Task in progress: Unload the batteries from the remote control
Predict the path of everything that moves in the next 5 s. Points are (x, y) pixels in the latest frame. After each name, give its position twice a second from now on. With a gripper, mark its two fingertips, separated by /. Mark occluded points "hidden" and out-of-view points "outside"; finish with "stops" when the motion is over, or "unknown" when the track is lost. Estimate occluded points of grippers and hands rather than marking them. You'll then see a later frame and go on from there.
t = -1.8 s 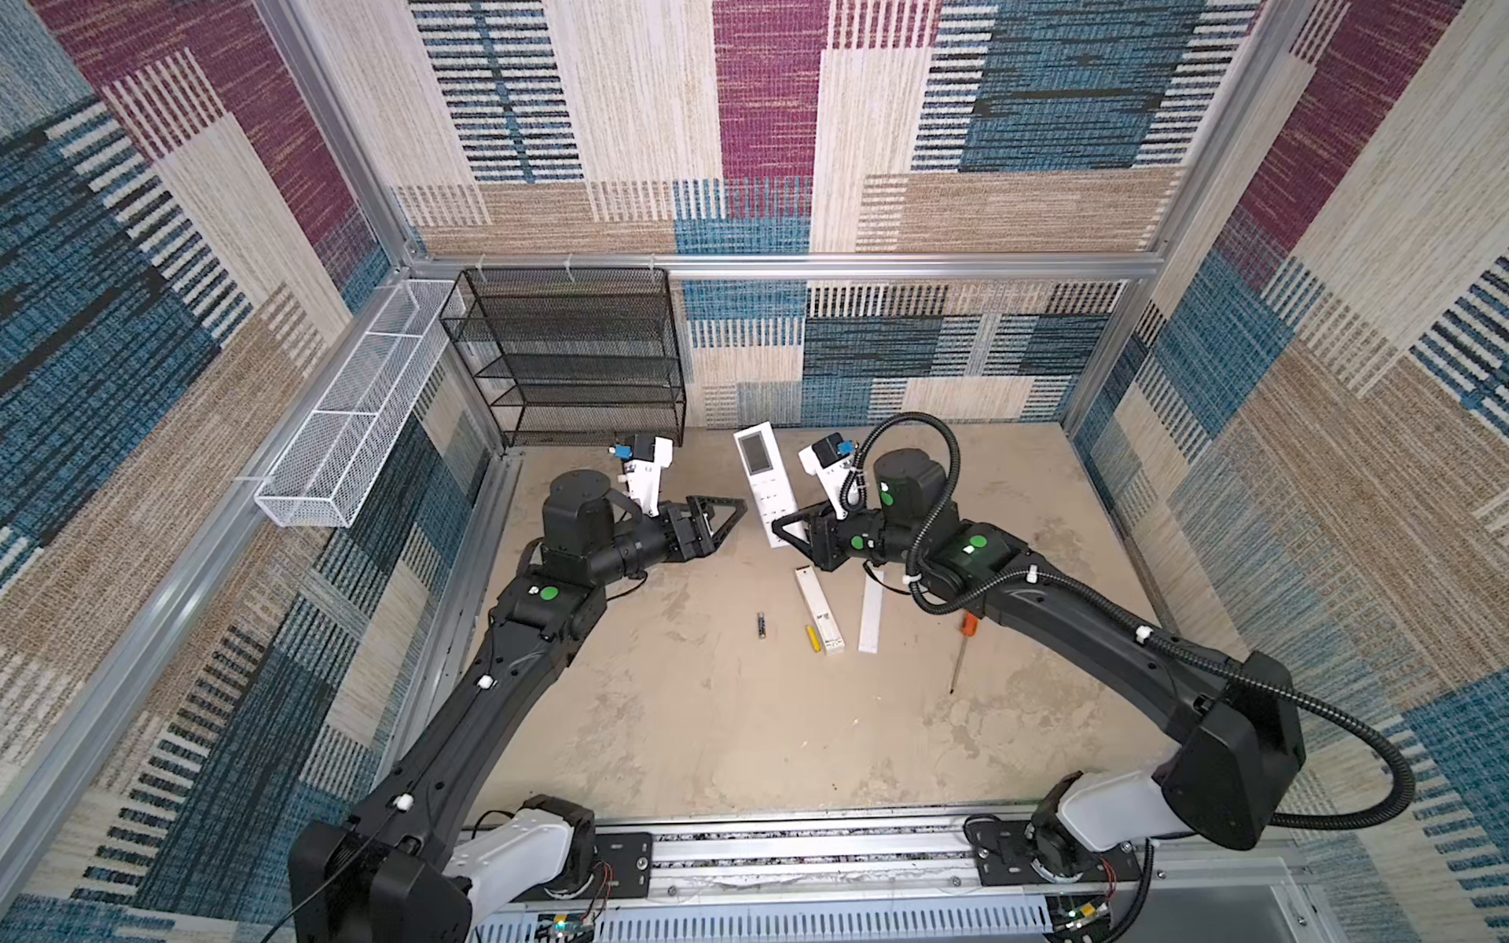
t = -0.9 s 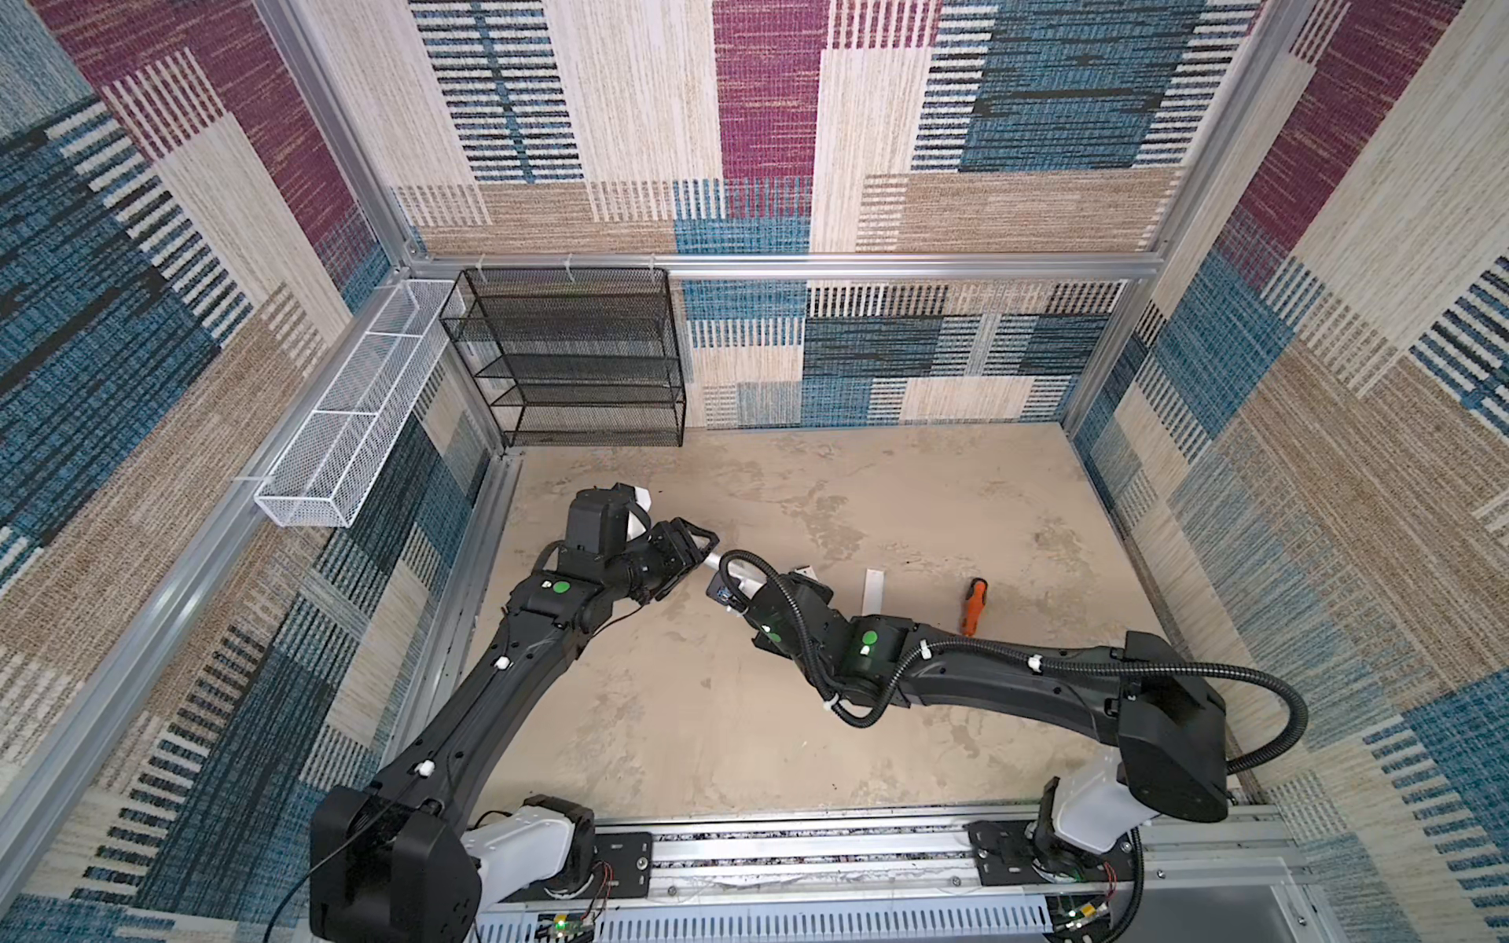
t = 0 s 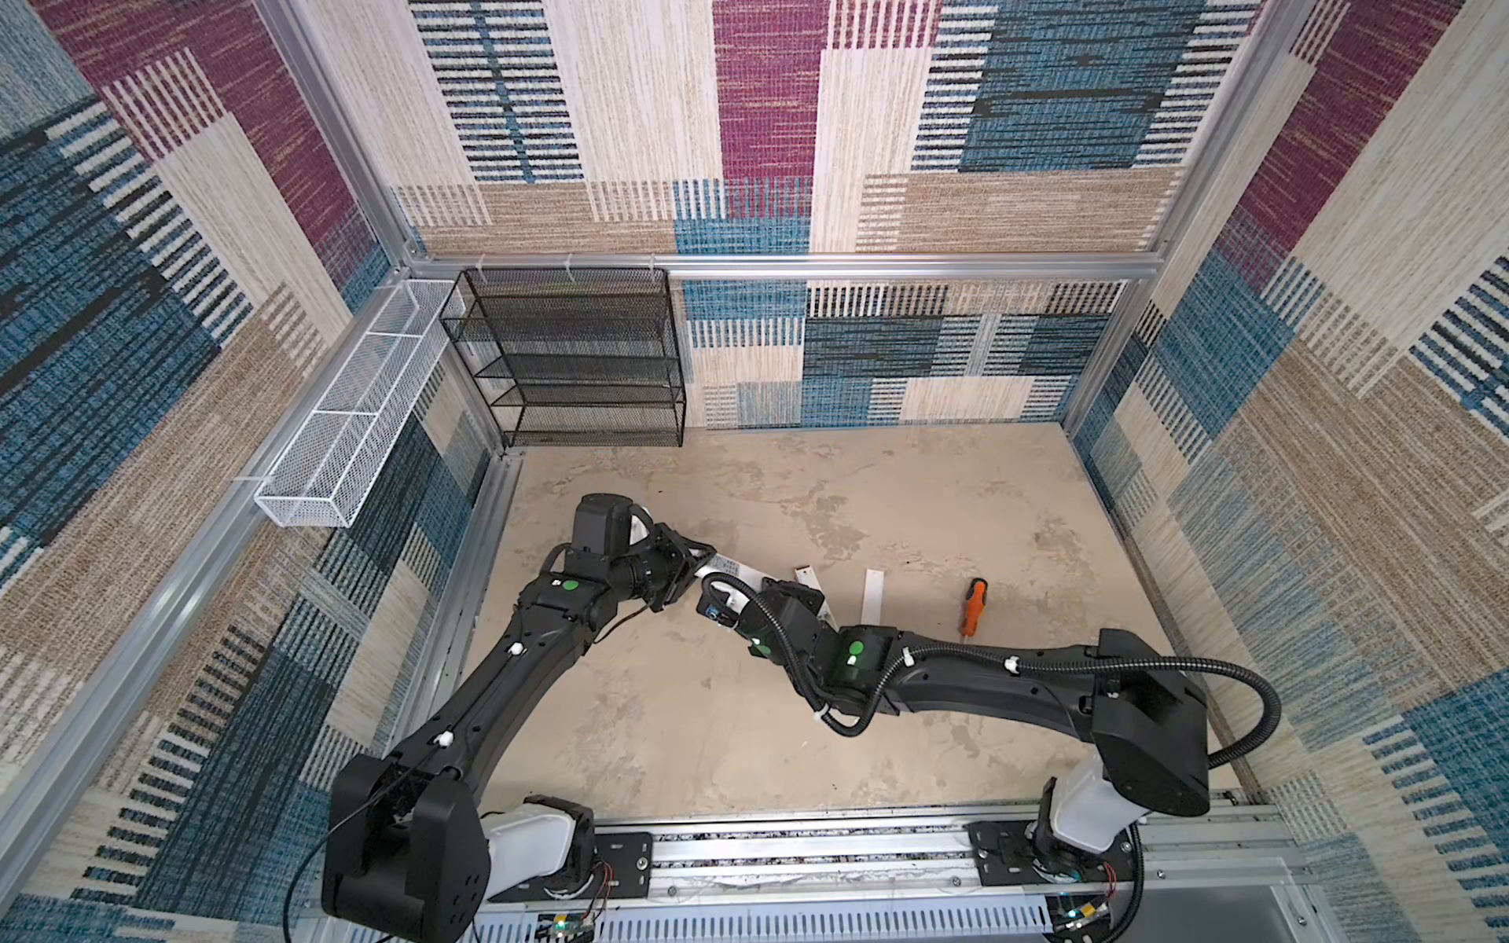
white remote control with display: (733, 575) (707, 573) (701, 556) (700, 544) stops
robot's left gripper: (708, 560)/(713, 551) (685, 555)/(690, 548) (665, 540)/(669, 535) (672, 522)/(675, 518) stops
robot's right gripper: (764, 592)/(770, 580) (741, 572)/(774, 533) (741, 535)/(779, 519) (736, 545)/(762, 546) (733, 541)/(748, 543) (733, 545)/(752, 548) (735, 550)/(744, 552) stops

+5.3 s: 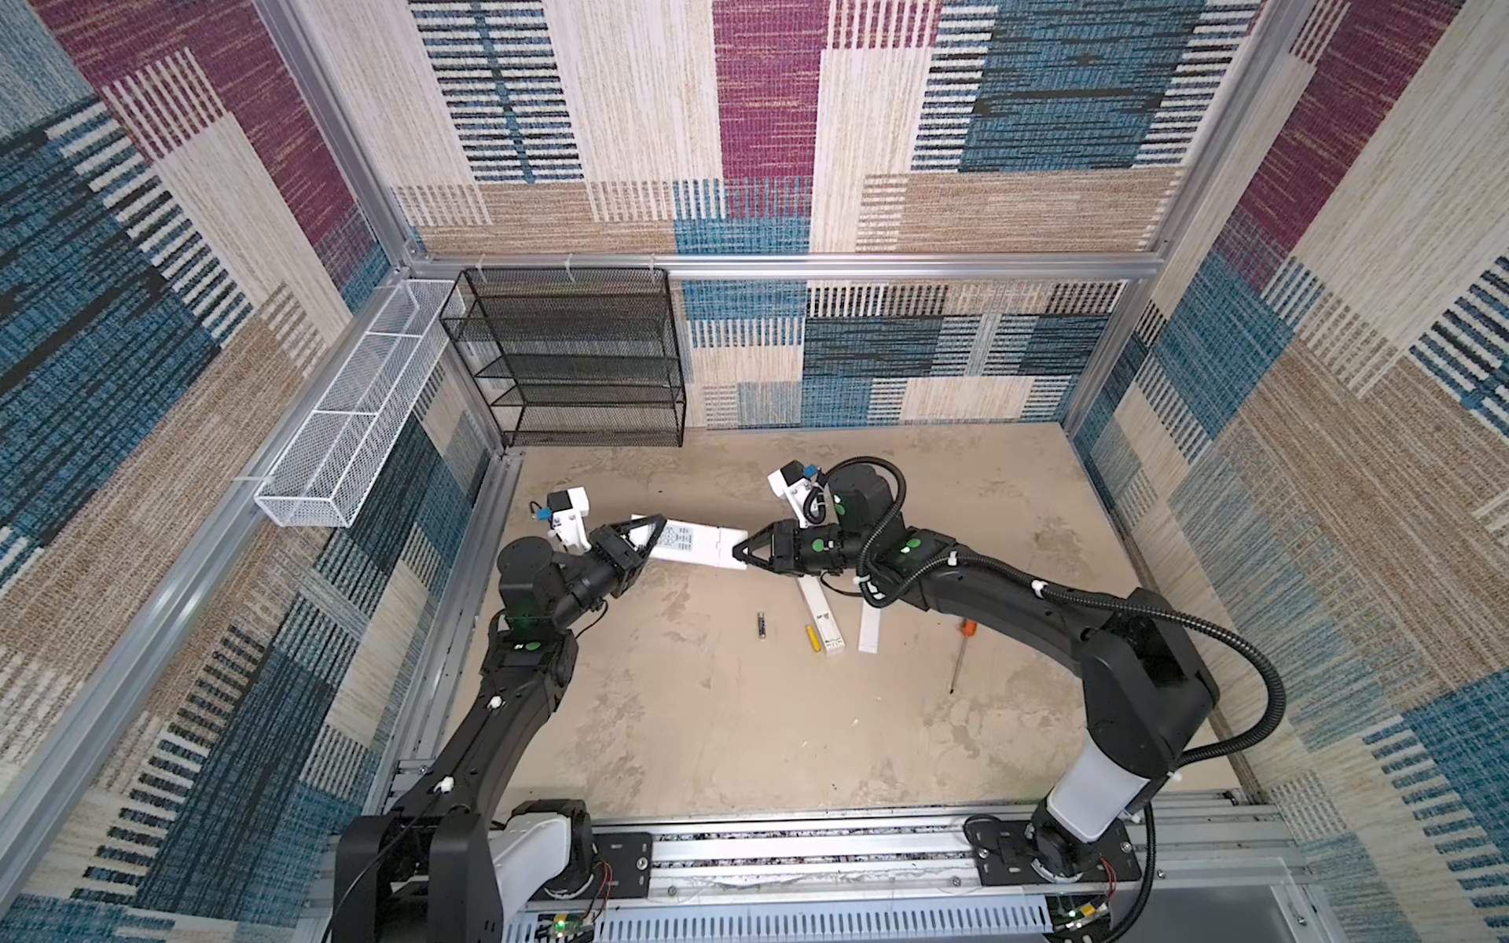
white remote control with display: (691, 542) (686, 542) (684, 542) (683, 542) (682, 542) (684, 543) (686, 546) (690, 557) (701, 596) (707, 625) (701, 644)
small white battery cover: (733, 549) (731, 547) (728, 546) (726, 546) (724, 545) (727, 545) (730, 545) (752, 533) (830, 521) hidden hidden
robot's left gripper: (661, 524)/(664, 519) (660, 525)/(662, 520) (658, 525)/(659, 519) (656, 524)/(658, 518) (656, 525)/(658, 519) (658, 525)/(660, 520) (662, 530)/(663, 524) (663, 537)/(665, 531) (678, 578)/(680, 571) (686, 607)/(688, 600) (683, 626)/(686, 618)
robot's right gripper: (734, 552)/(742, 554) (736, 551)/(740, 552) (732, 550)/(736, 552) (730, 550)/(733, 552) (729, 549)/(731, 550) (732, 545)/(734, 546) (736, 545)/(739, 546) (754, 530)/(756, 531) (834, 531)/(839, 530) (854, 542)/(859, 541) (846, 550)/(860, 544)

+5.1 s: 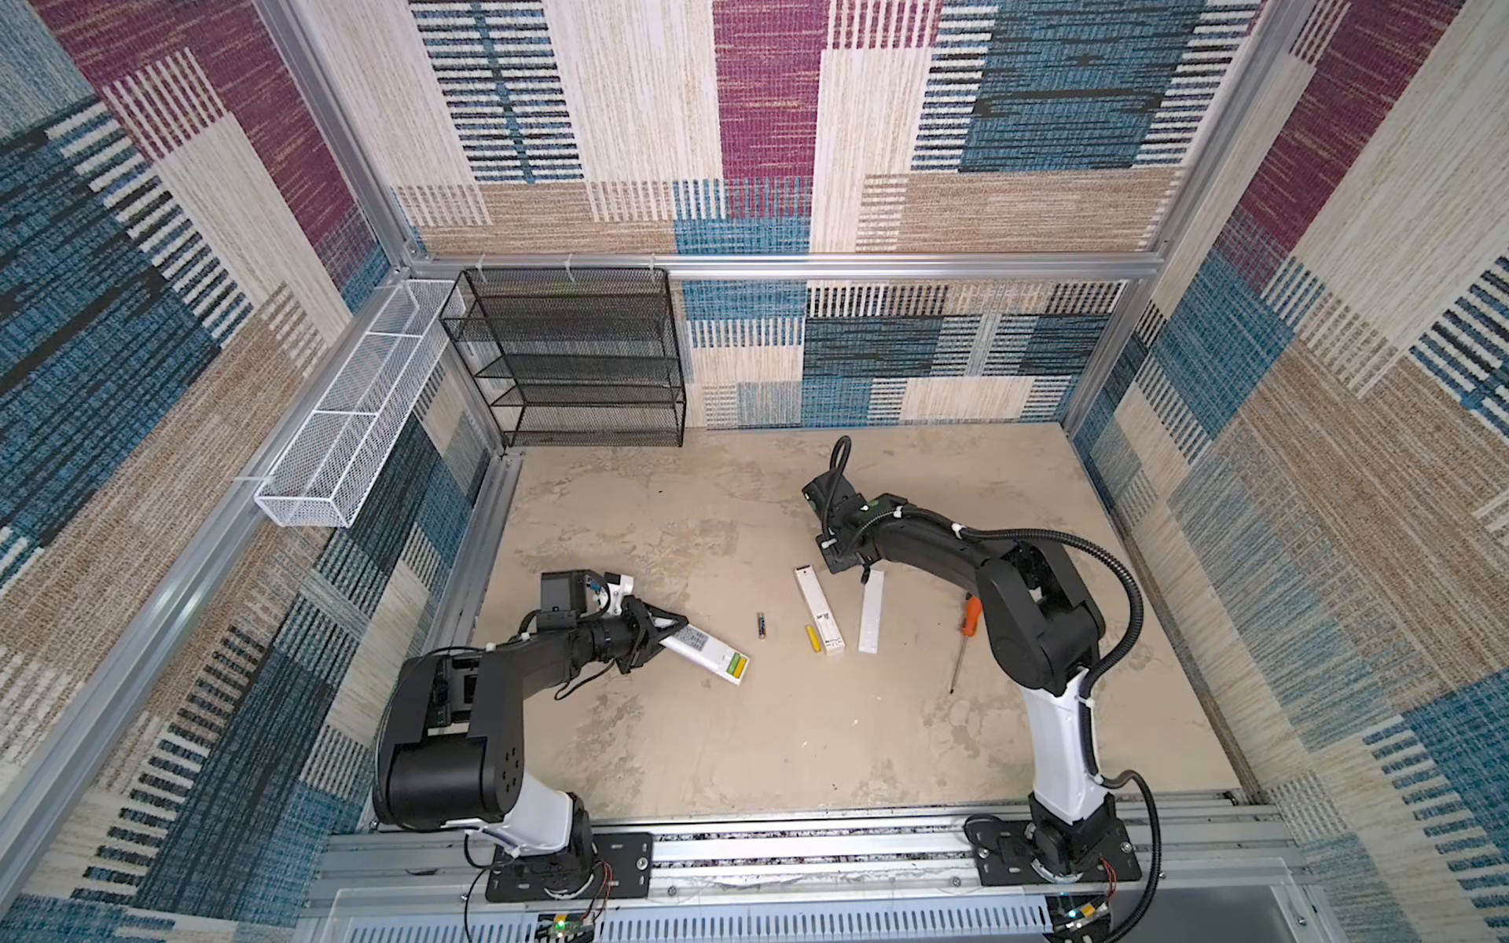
orange-handled screwdriver: (967, 632) (967, 632) (967, 632) (967, 632) (967, 632) (967, 632) (929, 596) (891, 559) (863, 537) (851, 535) (841, 539)
robot's left gripper: (683, 629)/(686, 621) (682, 633)/(685, 626) (671, 630)/(680, 614) (641, 628)/(661, 605) (630, 631)/(653, 609) (628, 623)/(651, 603) (643, 611)/(665, 596) (755, 581)/(780, 580) (837, 600)/(863, 606) (857, 597)/(859, 597) (821, 595)/(824, 596)
robot's right gripper: (844, 549)/(859, 543) (846, 533)/(867, 526) (909, 552)/(950, 550) (977, 601)/(1022, 621) (961, 604)/(993, 620) (967, 608)/(982, 614) (969, 582)/(981, 586) (901, 523)/(913, 525) (849, 516)/(861, 518) (844, 517)/(856, 519) (825, 495)/(856, 494)

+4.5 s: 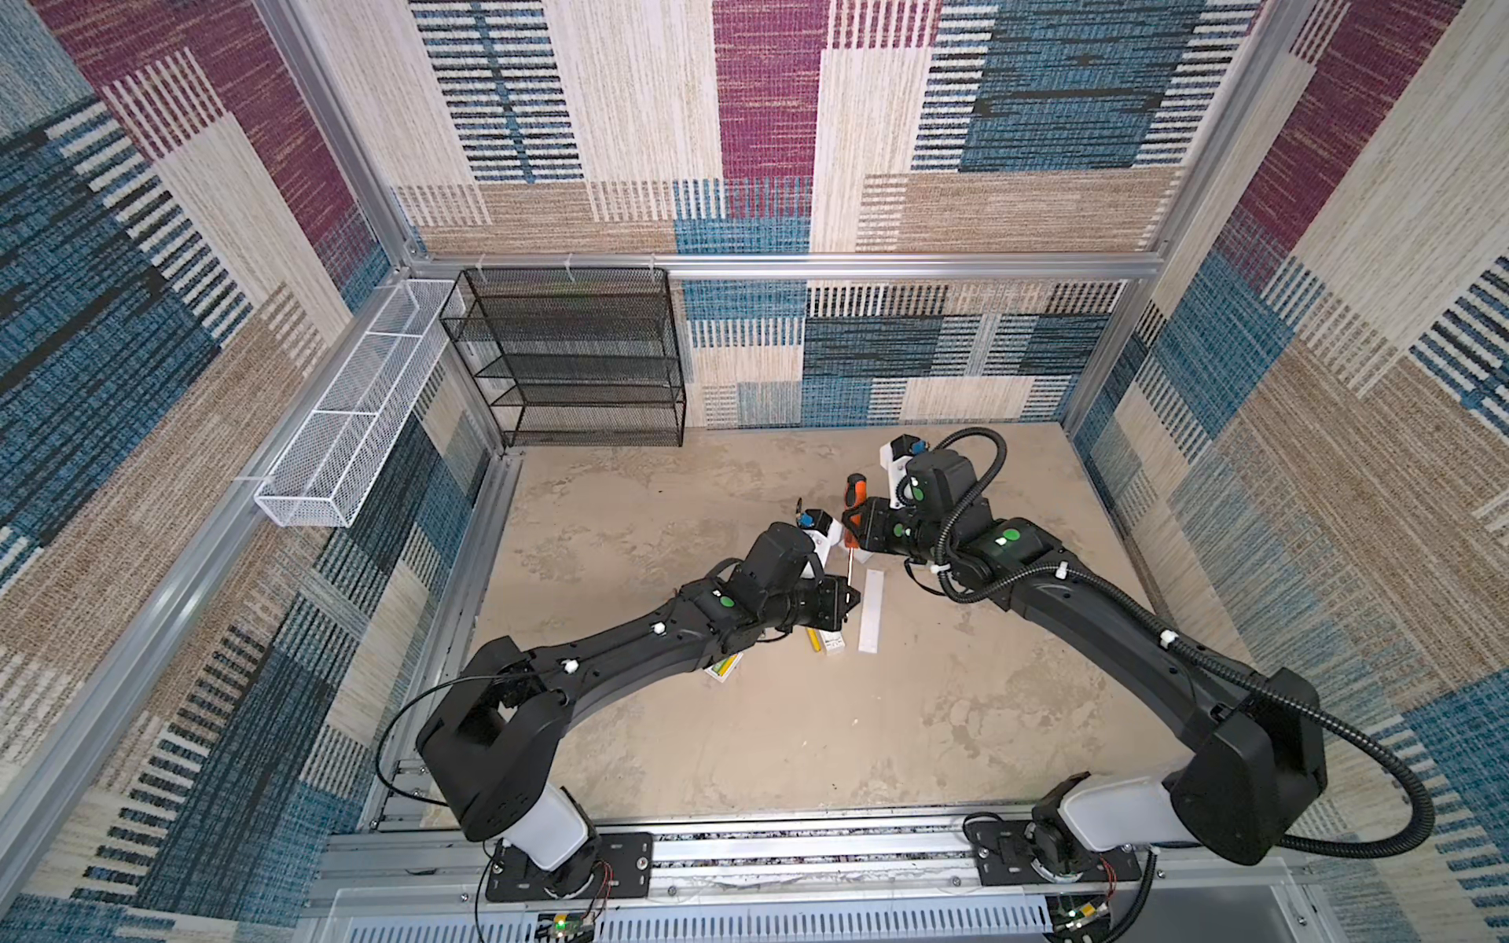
orange-handled screwdriver: (851, 535) (841, 539) (832, 543) (822, 547) (802, 553) (760, 580) stops
robot's left gripper: (857, 597)/(859, 597) (821, 595)/(824, 596) (814, 602)/(815, 603) (801, 597)/(812, 605) (733, 597)/(772, 619) (660, 670)/(692, 653) (688, 663)/(707, 646) (696, 653)/(709, 640) (701, 651)/(713, 639) (704, 639)/(716, 627) (702, 639)/(715, 626)
robot's right gripper: (844, 517)/(856, 519) (825, 495)/(856, 494) (808, 522)/(827, 522) (805, 524)/(816, 525) (794, 517)/(807, 517) (745, 554)/(759, 551) (735, 555)/(750, 550) stops

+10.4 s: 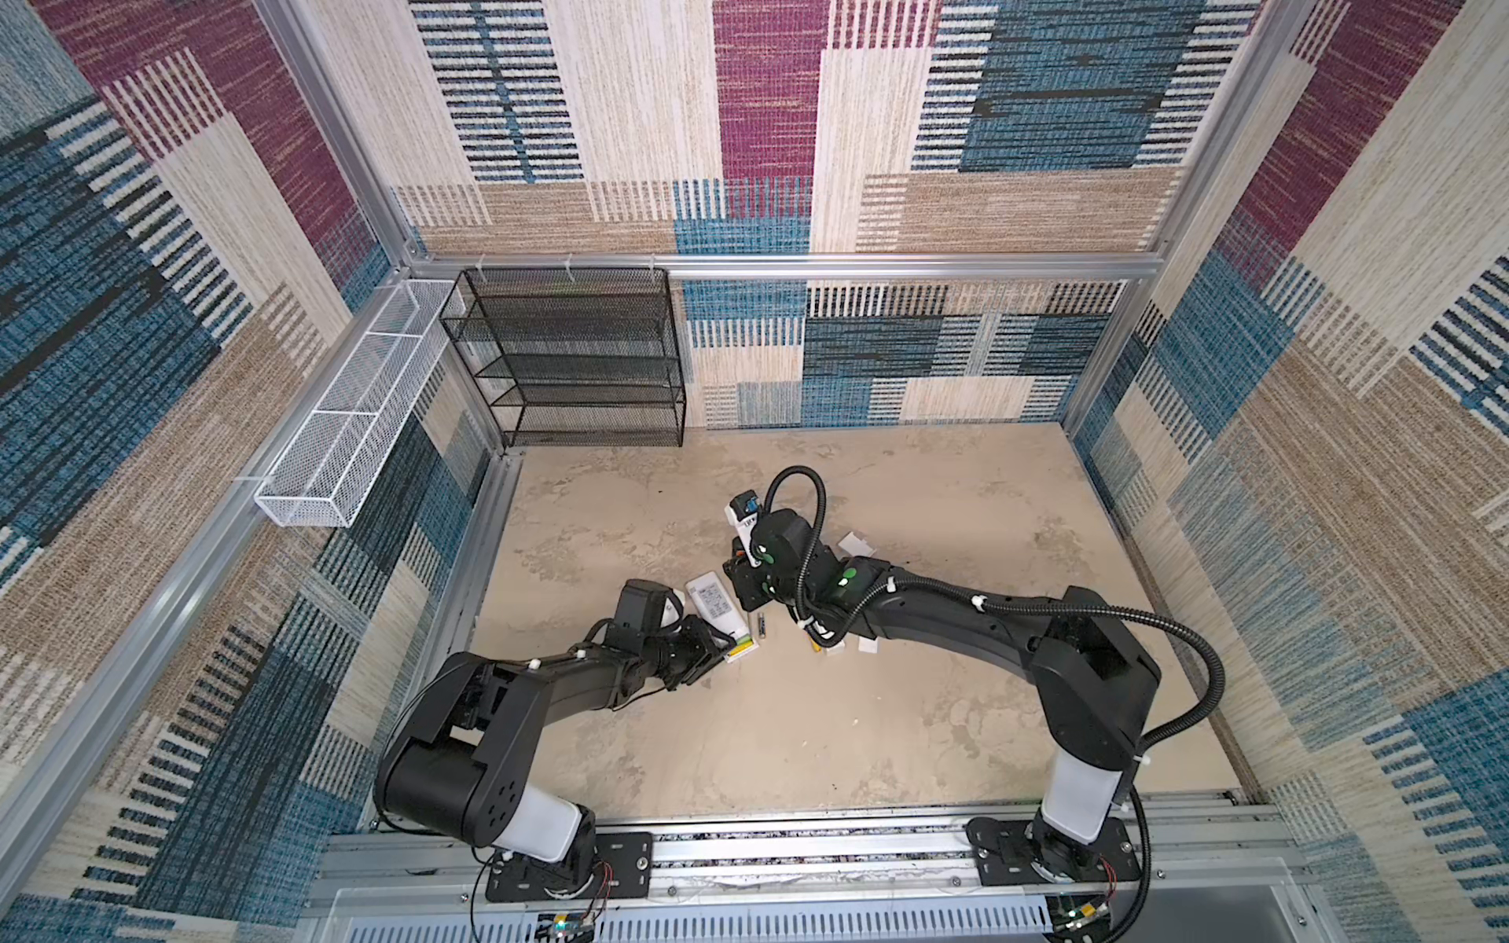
small black battery: (762, 625) (762, 625) (762, 625) (762, 625) (773, 627) (792, 628) stops
robot's left gripper: (722, 656)/(735, 644) (723, 655)/(735, 643) (723, 656)/(735, 644) (727, 655)/(737, 644) (728, 654)/(738, 643) (732, 656)/(741, 646) (738, 654)/(743, 648) (721, 635)/(726, 629) (701, 624)/(709, 620) (709, 634)/(717, 631) (720, 642)/(737, 628)
robot's right gripper: (725, 568)/(741, 560) (721, 569)/(737, 561) (719, 572)/(735, 563) (729, 565)/(745, 560) (745, 571)/(760, 569) (746, 569)/(761, 568) (749, 561)/(764, 559) (751, 556)/(766, 553) (753, 561)/(768, 560) (746, 557)/(761, 556) (753, 546)/(768, 544)

